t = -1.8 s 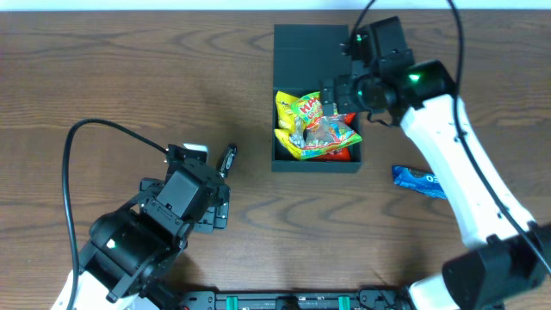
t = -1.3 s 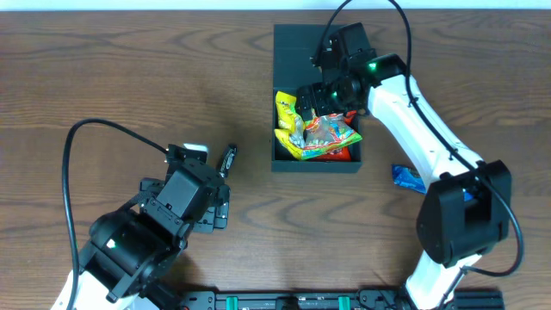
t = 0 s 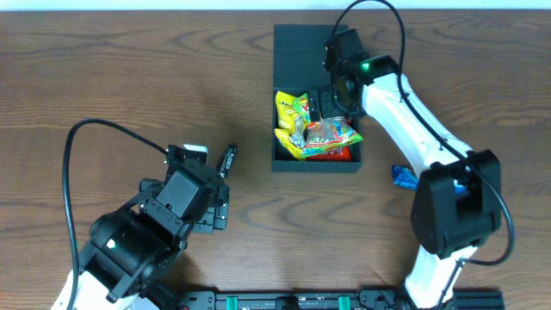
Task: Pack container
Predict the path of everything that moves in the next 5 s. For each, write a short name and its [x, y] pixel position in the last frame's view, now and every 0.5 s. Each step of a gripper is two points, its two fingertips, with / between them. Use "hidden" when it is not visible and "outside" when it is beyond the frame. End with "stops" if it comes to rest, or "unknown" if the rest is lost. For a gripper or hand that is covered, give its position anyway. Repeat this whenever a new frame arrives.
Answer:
robot's right gripper: [316, 112]/[356, 108] [353, 133]/[402, 127] [392, 166]/[443, 179] [414, 129]/[444, 168] [423, 142]/[430, 184] [445, 150]/[442, 189] [436, 159]/[431, 197] [428, 167]/[425, 203] [426, 172]/[424, 199] [426, 178]/[424, 193] [425, 181]/[425, 190]

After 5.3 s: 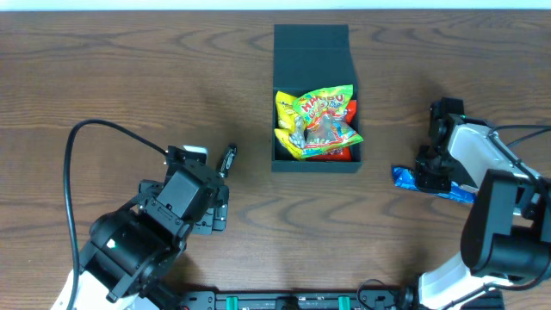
blue Oreo pack: [434, 185] [436, 183] [428, 161] [367, 130] [308, 117] [291, 119] [281, 121] [281, 121] stops
green Haribo bag: [326, 123] [326, 123] [326, 123] [326, 123] [326, 123] [326, 123] [322, 123] [317, 123] stops
yellow snack bag: [293, 125] [293, 125] [293, 125] [293, 125] [293, 125] [292, 125] [289, 125] [284, 125] stops
red snack bag: [331, 131] [331, 131] [331, 131] [331, 131] [331, 131] [330, 131] [327, 131] [322, 133] stops
robot's right gripper: [425, 181]/[425, 189] [426, 179]/[426, 187] [433, 153]/[435, 162] [349, 132]/[357, 135] [295, 124]/[303, 124] [287, 126]/[294, 126] [277, 130]/[285, 130] [268, 129]/[306, 131] [269, 122]/[311, 125] [270, 118]/[311, 121] [240, 111]/[280, 107]

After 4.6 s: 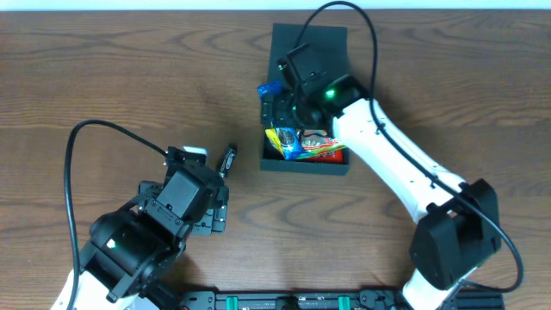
robot's left gripper: [166, 189]/[216, 196] [167, 189]/[216, 196] [166, 189]/[216, 196] [166, 189]/[216, 196] [165, 191]/[215, 198] [165, 191]/[215, 198] [165, 192]/[215, 198] [165, 192]/[214, 199] [162, 195]/[212, 202] [165, 189]/[214, 197] [194, 149]/[235, 161]
robot's right gripper: [263, 115]/[304, 117] [238, 114]/[277, 107] [244, 117]/[284, 106] [232, 116]/[270, 101] [281, 94]/[322, 85] [297, 108]/[337, 101] [314, 110]/[355, 104] [309, 106]/[351, 103] [334, 122]/[379, 124] [367, 174]/[415, 183] [373, 173]/[422, 184]

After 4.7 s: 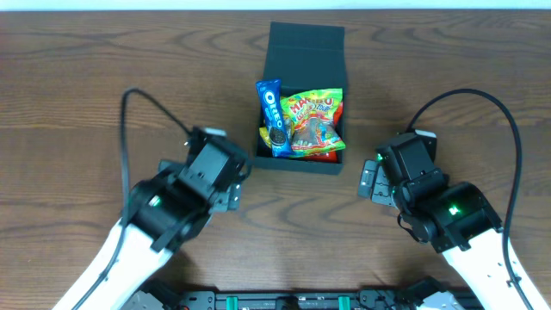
robot's left gripper: [179, 170]/[226, 178] [201, 143]/[238, 157] [213, 152]/[246, 166] [214, 151]/[247, 165] [213, 152]/[247, 166] [217, 159]/[240, 169] [223, 160]/[235, 165] [227, 162]/[231, 163] [220, 155]/[226, 157] [265, 137]/[266, 137] [290, 117]/[291, 117]

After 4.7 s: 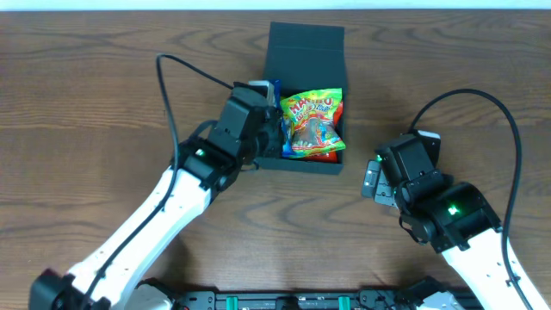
robot's left gripper: [276, 126]/[277, 126] [294, 123]/[295, 123] [285, 129]/[301, 127] [283, 114]/[323, 114] [215, 73]/[258, 67] [220, 83]/[252, 70] [271, 87]/[305, 86] [269, 98]/[303, 96] [272, 99]/[306, 99] [255, 71]/[291, 69] [231, 46]/[262, 35]

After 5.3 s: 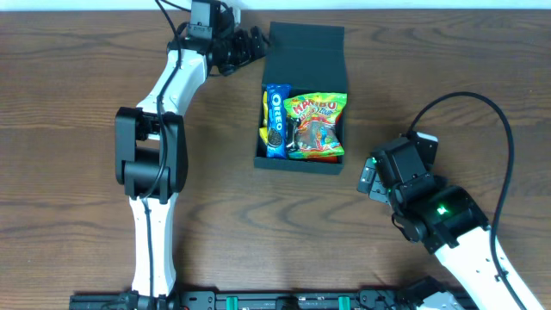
blue Oreo pack: [277, 121] [277, 121] [282, 118] [284, 116] [287, 115] hidden hidden hidden hidden hidden hidden
black box with hinged lid: [303, 98] [303, 98] [313, 95] [319, 90] [323, 90] [316, 112] [308, 134] [307, 137] stops
robot's left gripper: [245, 59]/[271, 46] [269, 68]/[293, 56] [291, 53]/[311, 49] [298, 45]/[310, 46] [304, 37]/[313, 42] [294, 70]/[313, 82] [272, 80]/[298, 96] [218, 106]/[257, 125] [172, 123]/[220, 137] [191, 164]/[232, 172] [226, 173]/[263, 188]
robot's right gripper: [373, 168]/[419, 182] [373, 168]/[419, 182] [374, 168]/[420, 182] [374, 168]/[421, 181] [374, 167]/[421, 181] [374, 165]/[420, 179] [373, 163]/[419, 177] [344, 148]/[387, 157] [317, 160]/[359, 159] [331, 160]/[375, 160] [329, 149]/[373, 151]

